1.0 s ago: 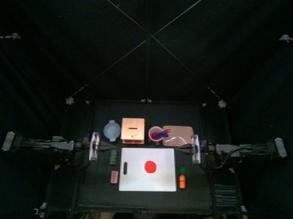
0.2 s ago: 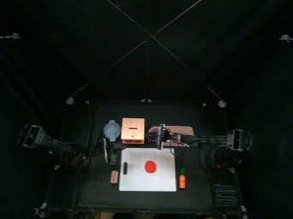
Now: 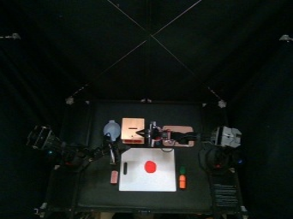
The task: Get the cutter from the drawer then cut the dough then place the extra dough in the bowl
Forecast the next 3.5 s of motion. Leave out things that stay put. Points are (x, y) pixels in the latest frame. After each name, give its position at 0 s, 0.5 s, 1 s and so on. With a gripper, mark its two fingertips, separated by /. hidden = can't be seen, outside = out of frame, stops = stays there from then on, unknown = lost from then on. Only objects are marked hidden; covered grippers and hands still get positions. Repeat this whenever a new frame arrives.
left gripper: (130, 148)/(130, 147) (133, 148)/(131, 147) (133, 148)/(130, 146) (134, 146)/(130, 144) (134, 144)/(130, 142) (134, 143)/(130, 142) stops
right gripper: (136, 132)/(136, 133) (128, 130)/(128, 131) (128, 128)/(128, 129) stops

